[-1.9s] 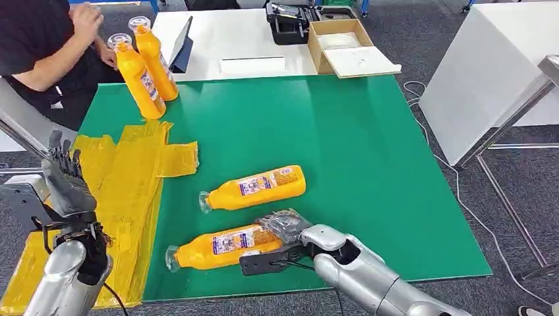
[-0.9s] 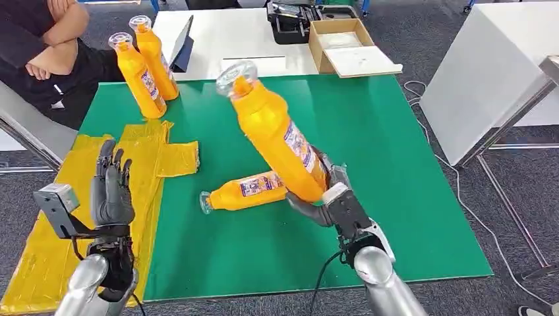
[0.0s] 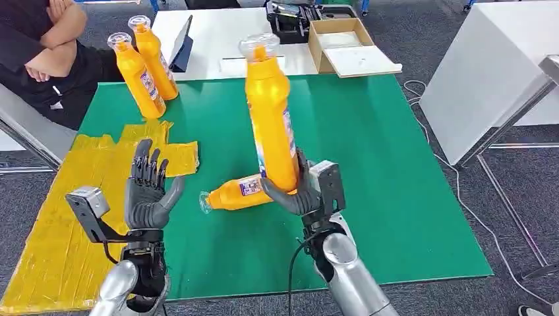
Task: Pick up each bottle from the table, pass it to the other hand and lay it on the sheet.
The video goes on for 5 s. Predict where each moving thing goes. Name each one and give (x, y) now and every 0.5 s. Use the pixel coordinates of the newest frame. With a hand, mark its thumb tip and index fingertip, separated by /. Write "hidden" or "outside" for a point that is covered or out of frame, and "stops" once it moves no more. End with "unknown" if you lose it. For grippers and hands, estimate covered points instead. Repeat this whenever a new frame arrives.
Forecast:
orange detergent bottle: (270, 118) (197, 140) (203, 149) (208, 153) (212, 154) (204, 157) (193, 161) (170, 169) (159, 175) (131, 158) (98, 137)
left robot hand: (181, 178)/(145, 140) (206, 172)/(167, 130) (207, 160)/(172, 126) (218, 152)/(192, 120) (237, 148)/(220, 113) (222, 150)/(211, 116) (202, 150)/(196, 119) (160, 146)/(159, 121) (146, 150)/(143, 128) (130, 139)/(124, 115) (110, 124)/(103, 97)
right robot hand: (262, 180)/(296, 150) (219, 195)/(236, 153) (211, 201)/(231, 161) (208, 204)/(231, 166) (208, 205)/(232, 169) (208, 208)/(230, 171) (214, 211)/(234, 172) (245, 216)/(260, 168) (287, 213)/(290, 165) (300, 216)/(297, 168) (304, 220)/(298, 174)

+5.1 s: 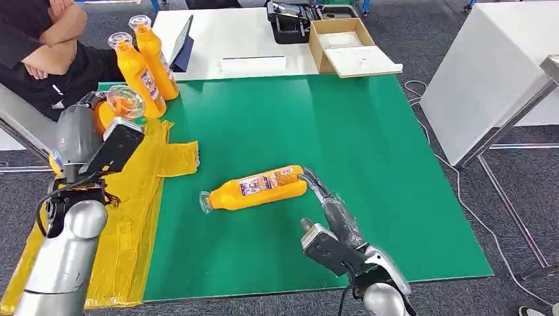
orange detergent bottle: (92, 133) (124, 166) (131, 182) (148, 196) (154, 184) (157, 191) (159, 198) (105, 175) (23, 132) (44, 101) (90, 72)
left robot hand: (107, 120)/(99, 93) (144, 168)/(152, 131) (156, 185)/(164, 149) (170, 199)/(179, 163) (159, 189)/(169, 155) (105, 166)/(117, 132) (50, 143)/(65, 109) (42, 135)/(58, 101) (45, 129)/(60, 95) (42, 129)/(56, 95) (38, 130)/(51, 96)
right robot hand: (305, 221)/(299, 175) (296, 229)/(289, 181) (299, 248)/(287, 188) (300, 255)/(284, 189) (298, 244)/(282, 179) (318, 230)/(310, 175) (338, 215)/(338, 172) (332, 213)/(332, 173) (309, 203)/(308, 166) (296, 201)/(293, 166) (286, 201)/(279, 168)
human hand on the left: (51, 6)/(57, 0) (51, 6)/(57, 0) (51, 6)/(57, 0) (51, 6)/(57, 0) (57, 22)/(63, 18) (91, 99)/(93, 106) (124, 176)/(122, 194) (98, 187)/(94, 210) outside outside (116, 86)/(129, 100)

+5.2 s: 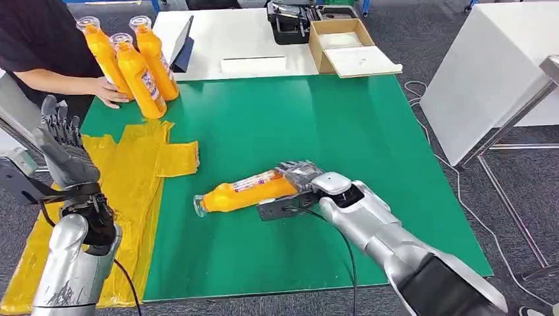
orange detergent bottle: (108, 60) (110, 62) (112, 64) (112, 64) (112, 64) (112, 64) (112, 64) (112, 64) (108, 64) (91, 65) (84, 86)
orange detergent bottle: (251, 191) (251, 193) (251, 196) (252, 201) (254, 204) (256, 204) (257, 202) (252, 201) (240, 202) (233, 202) (226, 202)
left robot hand: (37, 131)/(49, 97) (40, 128)/(52, 95) (42, 125)/(55, 94) (42, 123)/(55, 92) (45, 122)/(59, 92) (49, 121)/(62, 91) (49, 120)/(62, 89) (49, 120)/(62, 89) (49, 122)/(62, 91) (44, 127)/(57, 96) (41, 128)/(54, 97)
right robot hand: (281, 201)/(274, 168) (283, 204)/(277, 173) (285, 207)/(279, 177) (287, 210)/(280, 180) (290, 211)/(284, 182) (291, 212)/(286, 183) (294, 212)/(289, 183) (296, 212)/(292, 183) (294, 210)/(293, 180) (287, 197)/(286, 166) (282, 181)/(281, 146)
human hand on the left: (116, 86)/(129, 100) (117, 87)/(131, 101) (118, 88)/(132, 102) (119, 88)/(133, 103) (119, 88)/(133, 103) (119, 88)/(133, 103) (119, 88)/(133, 103) (118, 88)/(132, 103) (115, 87)/(129, 102) (101, 88)/(117, 104) (86, 99)/(99, 118)

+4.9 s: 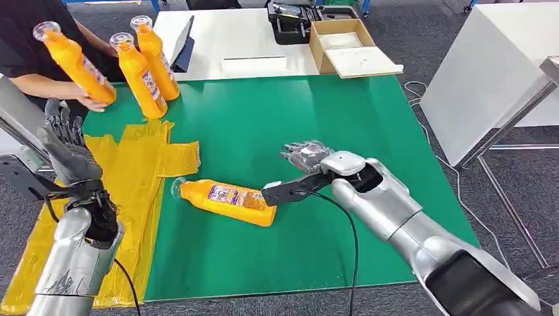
orange detergent bottle: (78, 66) (109, 166) (99, 135) (53, 71) (105, 59) (122, 59) stops
orange detergent bottle: (226, 202) (225, 202) (240, 206) (251, 209) (251, 209) (251, 209) (251, 209) (251, 207) (252, 206) (258, 205) (266, 172)
left robot hand: (39, 131)/(52, 100) (45, 118)/(59, 85) (61, 106)/(76, 74) (69, 103)/(85, 72) (68, 104)/(84, 74) (59, 109)/(74, 79) (49, 115)/(63, 84) (43, 119)/(56, 87) (37, 123)/(50, 91) (40, 128)/(56, 97) (90, 137)/(102, 115)
right robot hand: (282, 188)/(280, 155) (284, 155)/(284, 113) (257, 171)/(260, 134) (246, 180)/(250, 146) (250, 189)/(254, 156) (225, 194)/(227, 159) (226, 210)/(225, 172) (241, 216)/(241, 180) (255, 222)/(257, 188) (264, 220)/(265, 191) (273, 199)/(279, 160)
human hand on the left: (89, 88)/(107, 106) (74, 142)/(66, 169) (78, 126)/(79, 148) (66, 92)/(79, 108) (101, 67)/(126, 85) (115, 71)/(134, 93) (114, 71)/(134, 93) (115, 72)/(135, 94) (116, 72)/(136, 94) (108, 50)/(115, 63) (66, 26)/(64, 36)

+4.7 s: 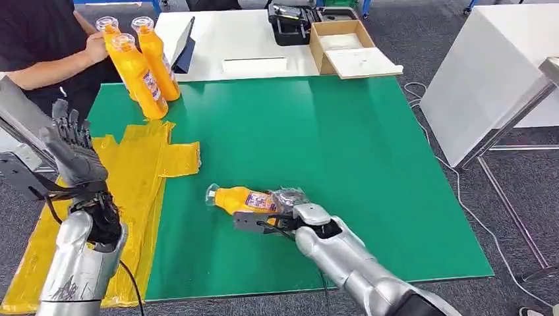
orange detergent bottle: (260, 204) (270, 150) (256, 142) (243, 134) (243, 133) (242, 128) (241, 122) (253, 111) (268, 104) (263, 108) (247, 116)
left robot hand: (43, 130)/(60, 100) (121, 141)/(129, 124) (162, 134)/(152, 108) (202, 127)/(174, 93) (199, 120)/(175, 88) (203, 116)/(178, 82) (213, 116)/(183, 74) (214, 119)/(186, 77) (212, 124)/(186, 83) (216, 129)/(188, 88) (223, 134)/(193, 94)
right robot hand: (268, 220)/(268, 192) (276, 184)/(286, 139) (263, 173)/(272, 131) (251, 161)/(259, 123) (249, 161)/(259, 120) (247, 157)/(259, 115) (246, 152)/(258, 110) (257, 145)/(270, 102) (272, 141)/(287, 96) (268, 146)/(283, 98) (253, 153)/(266, 101)
human hand on the left: (102, 34)/(111, 42) (42, 20)/(32, 32) (45, 12)/(43, 16) (47, 4)/(54, 0) stops

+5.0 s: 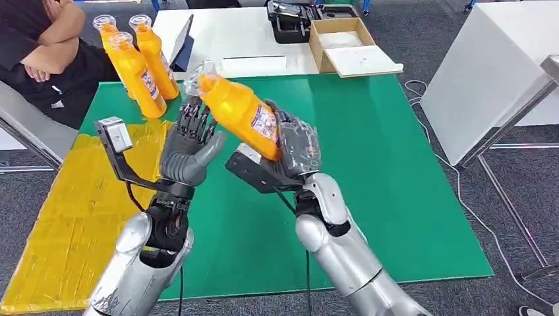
orange detergent bottle: (247, 116) (221, 118) (191, 118) (183, 116) (181, 114) (181, 114) (182, 115) (184, 119) (194, 127) (201, 133) (204, 134)
left robot hand: (223, 134)/(193, 94) (217, 126)/(188, 94) (218, 126)/(197, 89) (218, 120)/(201, 87) (216, 118)/(205, 89) (215, 117)/(206, 90) (215, 118)/(206, 91) (213, 118)/(204, 93) (209, 120)/(199, 95) stops
right robot hand: (253, 153)/(266, 101) (231, 156)/(244, 101) (210, 156)/(218, 99) (203, 153)/(212, 97) (201, 152)/(211, 96) (200, 152)/(211, 96) (201, 154)/(212, 96) (203, 156)/(212, 101) (214, 163)/(226, 114) (223, 168)/(236, 122) (227, 170)/(239, 122)

